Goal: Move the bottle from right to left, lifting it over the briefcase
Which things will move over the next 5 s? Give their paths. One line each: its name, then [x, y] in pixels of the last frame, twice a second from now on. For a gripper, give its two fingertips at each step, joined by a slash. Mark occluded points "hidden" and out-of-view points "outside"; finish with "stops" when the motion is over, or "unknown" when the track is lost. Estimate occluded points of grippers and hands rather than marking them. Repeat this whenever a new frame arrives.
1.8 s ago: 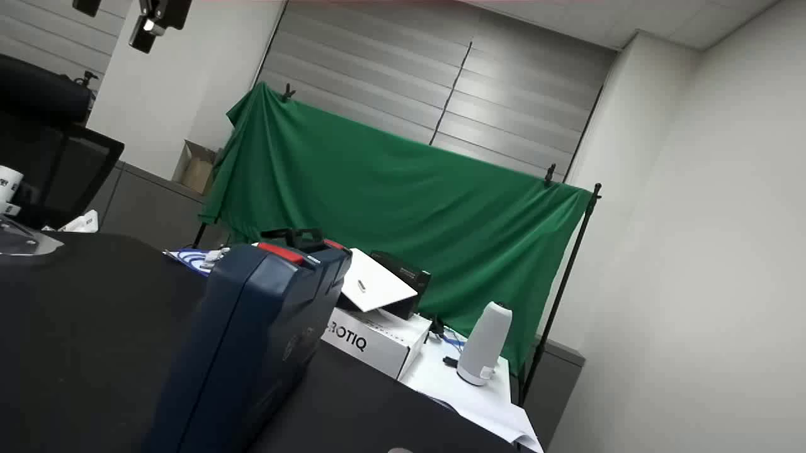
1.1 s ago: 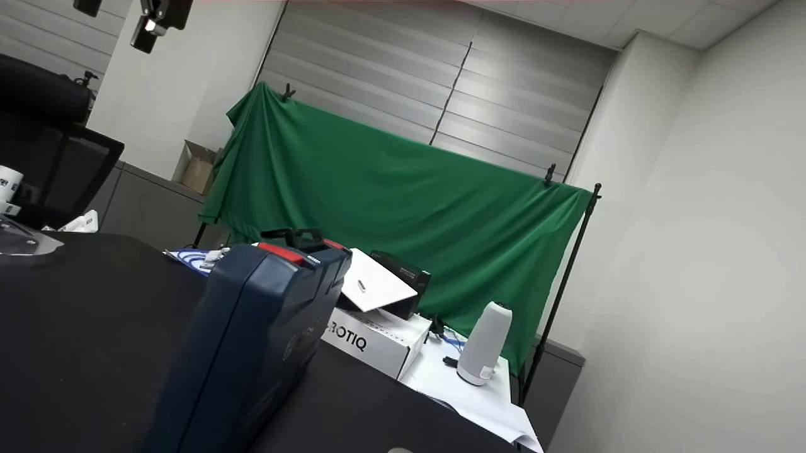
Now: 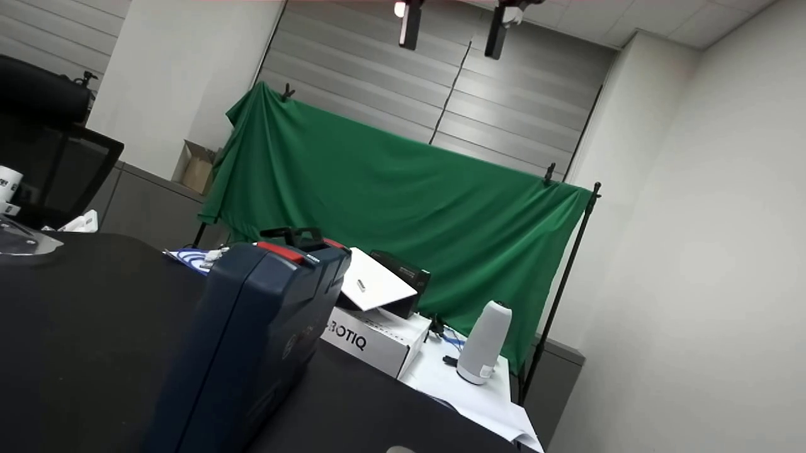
gripper: [491, 57]/[412, 49] [478, 60]/[402, 52] [460, 173]/[395, 160] [459, 330]/[389, 309] [470, 419]/[397, 379] outside/[406, 407] outside/[426, 421] outside/[418, 439] outside/[403, 450] outside/[404, 450] outside/[409, 434]

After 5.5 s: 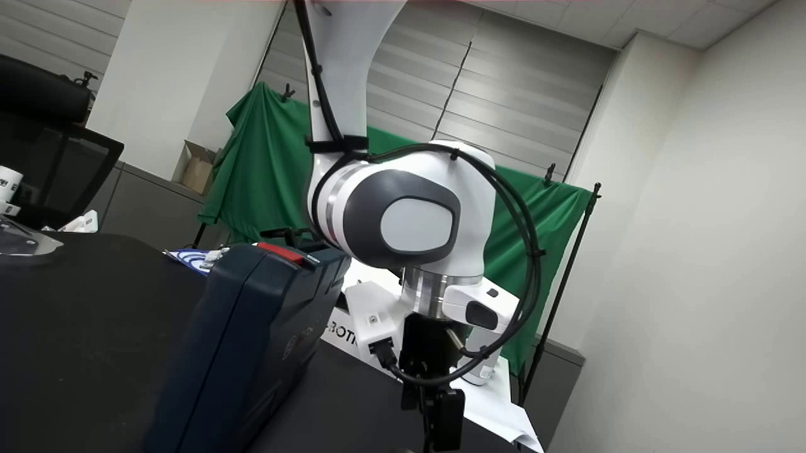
dark brown bottle with label: hidden hidden hidden hidden hidden hidden hidden [431, 263] [385, 159] [304, 125] [212, 157]
gripper: outside/[410, 411] outside/[414, 429] outside/[408, 443] outside/[403, 447] outside outside [451, 392]/[437, 366] [447, 253]/[435, 234] [410, 129]/[400, 112] [303, 112]/[296, 92] [207, 138]/[199, 118]

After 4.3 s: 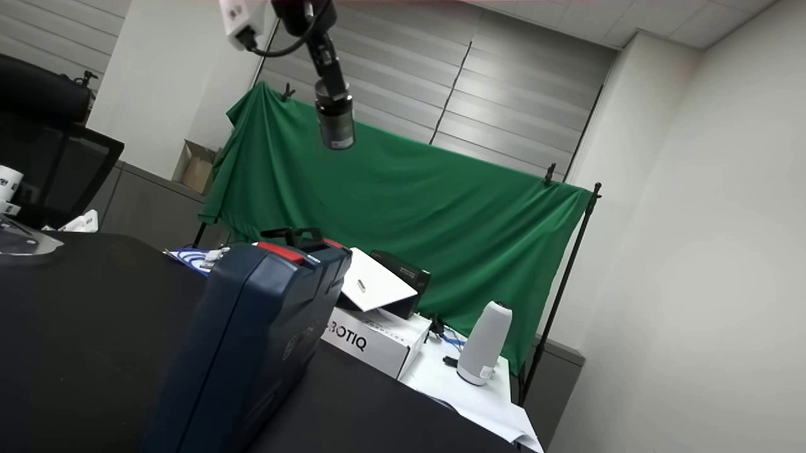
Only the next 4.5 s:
dark brown bottle with label: [335, 115] [243, 146] [157, 187] [112, 280] [73, 330] [67, 333] [80, 326] [93, 318] [105, 315] [116, 321]
gripper: [343, 107]/[335, 88] [235, 127]/[227, 107] [163, 179]/[155, 159] [129, 271]/[116, 251] [85, 317]/[67, 300] [90, 312]/[68, 297] [104, 303]/[81, 290] [124, 300]/[103, 286] [130, 299]/[113, 281] [140, 308]/[122, 291]

